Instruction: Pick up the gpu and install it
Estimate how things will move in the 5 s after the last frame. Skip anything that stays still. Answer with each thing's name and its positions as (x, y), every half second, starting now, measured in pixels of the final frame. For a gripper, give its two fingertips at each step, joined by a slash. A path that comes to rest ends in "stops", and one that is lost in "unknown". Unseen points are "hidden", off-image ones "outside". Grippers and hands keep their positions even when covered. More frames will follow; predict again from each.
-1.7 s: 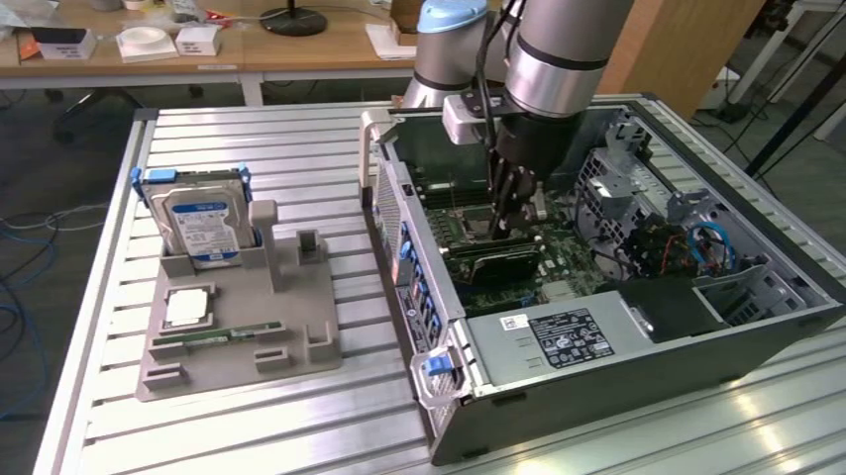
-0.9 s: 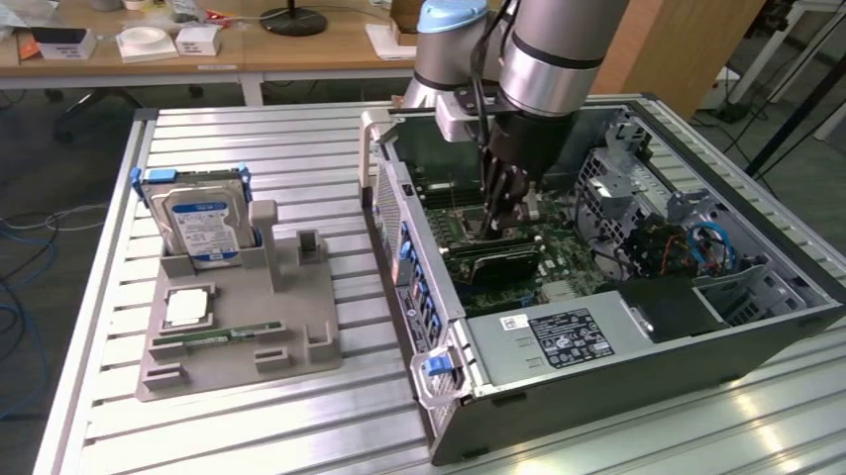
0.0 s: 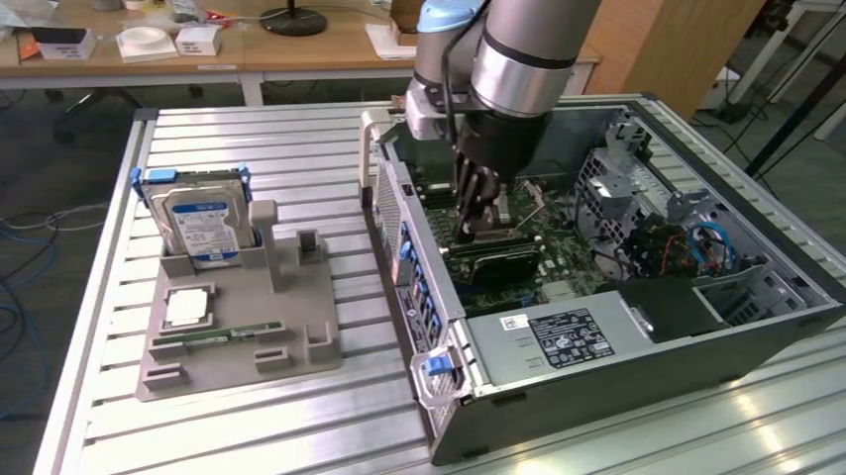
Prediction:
gripper: (465, 239)/(465, 240) (453, 241)/(454, 242) (443, 244)/(444, 244) (437, 246)/(437, 246) (433, 247)/(433, 247) (433, 249)/(433, 249) (433, 251)/(433, 251) (432, 250)/(432, 251) (433, 249)/(433, 250) stops

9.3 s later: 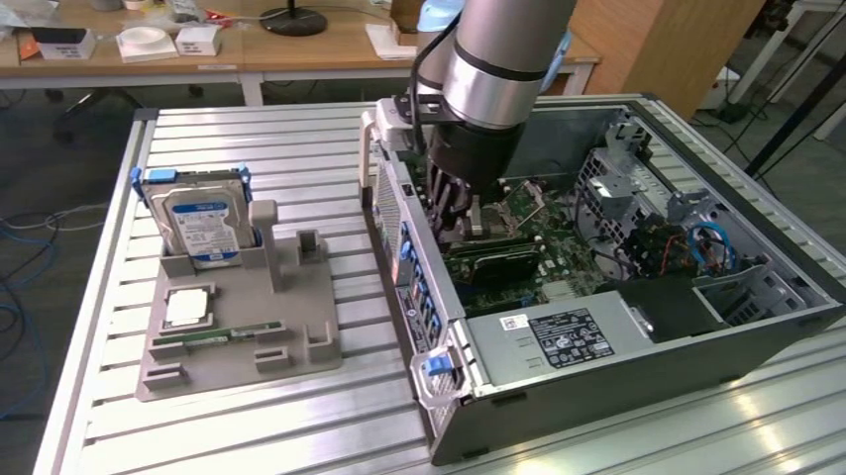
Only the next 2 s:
gripper: (438, 249)/(439, 250) (442, 247)/(442, 247) (446, 245)/(446, 246) (449, 244)/(449, 244) (454, 243)/(454, 243)

